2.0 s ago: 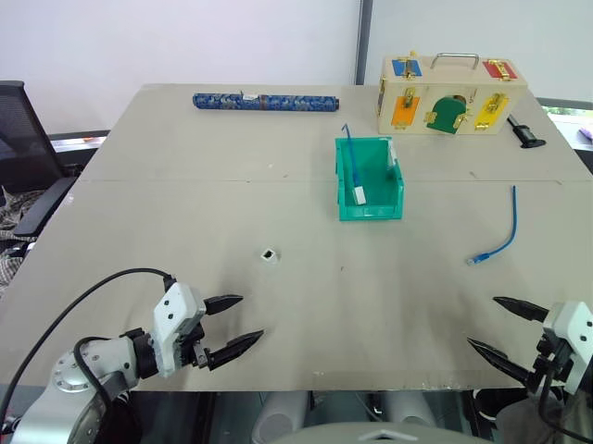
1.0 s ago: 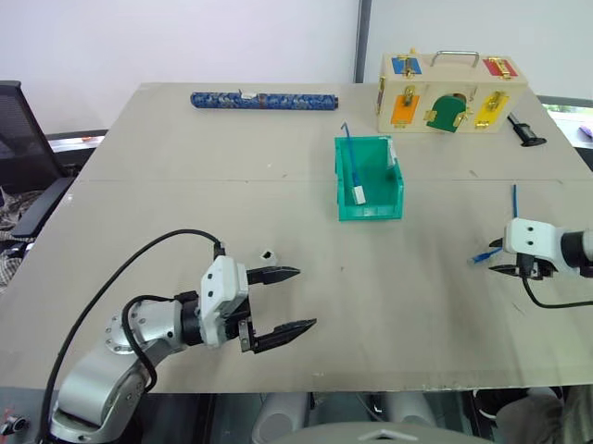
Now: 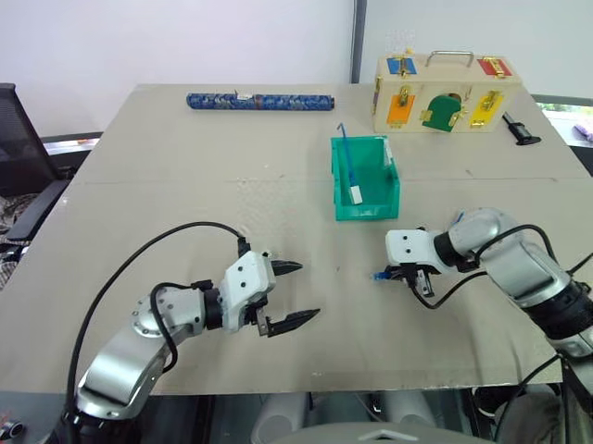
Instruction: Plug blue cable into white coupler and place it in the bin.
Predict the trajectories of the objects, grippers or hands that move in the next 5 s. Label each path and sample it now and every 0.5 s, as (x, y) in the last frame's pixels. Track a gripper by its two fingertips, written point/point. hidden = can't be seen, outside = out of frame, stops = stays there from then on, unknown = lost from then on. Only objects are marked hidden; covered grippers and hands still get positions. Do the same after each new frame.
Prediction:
blue network cable: (427, 258) (429, 264) (429, 264) (430, 264) (432, 264) (435, 256) (445, 221) (454, 185) (452, 193) stops
left gripper: (303, 265)/(321, 310) (324, 257)/(339, 297) (359, 248)/(368, 288) (371, 266)/(374, 278) (375, 271)/(377, 280) (380, 270)/(382, 281) (380, 238)/(382, 249) (380, 206)/(382, 216) (380, 212)/(382, 222) (379, 213)/(382, 227) (294, 209)/(311, 228)
right gripper: (385, 270)/(385, 277) (404, 246)/(401, 293) (467, 280)/(445, 327) (480, 288)/(453, 332) (474, 286)/(444, 327) (471, 286)/(442, 323) (437, 250)/(413, 269) (402, 215)/(385, 216) (392, 213)/(384, 216) (388, 211)/(381, 215) (384, 213)/(378, 217)

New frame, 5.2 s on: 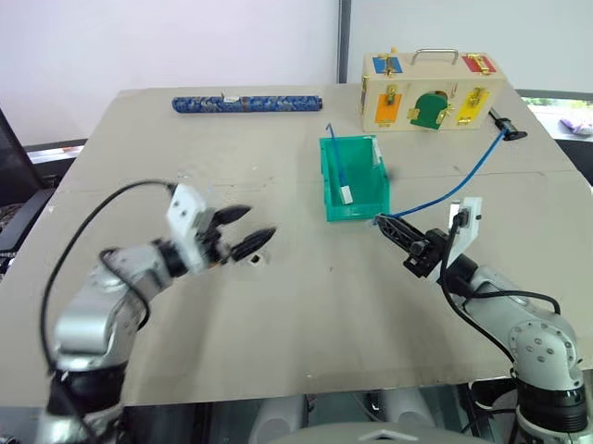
blue network cable: (449, 193) (449, 196) (452, 196) (440, 182) (396, 170) (363, 175) (350, 172) (338, 178) (327, 185) (316, 165) (313, 118)
white coupler: (267, 257) (265, 258) (277, 257) (317, 254) (348, 254) (349, 255) (349, 255) (350, 257) (351, 260) (357, 236) (370, 179)
left gripper: (252, 207)/(276, 228) (252, 244)/(271, 260) (274, 254)/(286, 266) (317, 253)/(322, 263) (347, 249)/(350, 263) (348, 250)/(351, 263) (348, 251)/(351, 264) (349, 253)/(352, 266) (349, 256)/(353, 268) (356, 235)/(360, 244) (371, 184)/(377, 189)
right gripper: (382, 214)/(376, 218) (382, 216)/(377, 221) (385, 219)/(380, 224) (381, 222)/(376, 229) (363, 228)/(359, 237) (354, 238)/(352, 246) (348, 240)/(347, 248) (349, 229)/(345, 245) (349, 218)/(342, 243) (384, 213)/(365, 243) (456, 218)/(415, 248)

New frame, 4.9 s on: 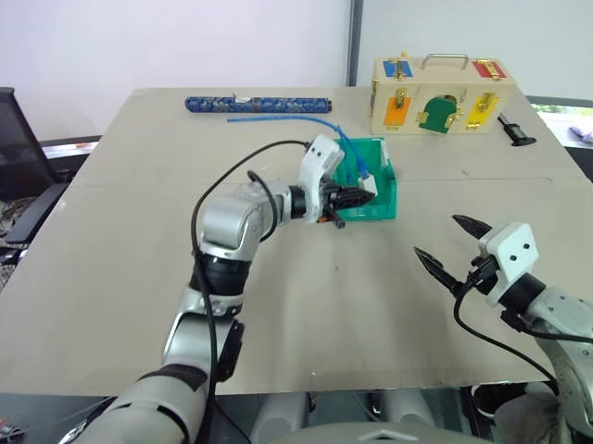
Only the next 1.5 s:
blue network cable: (309, 118) (318, 128) (318, 146) (322, 146)
white coupler: (368, 185) (371, 172) stops
left gripper: (369, 190)/(375, 195) (375, 166)/(382, 170) (338, 180)/(353, 191) (283, 215)/(309, 237)
right gripper: (452, 216)/(413, 247) (462, 221)/(417, 248) (462, 219)/(420, 249) (466, 221)/(430, 254)

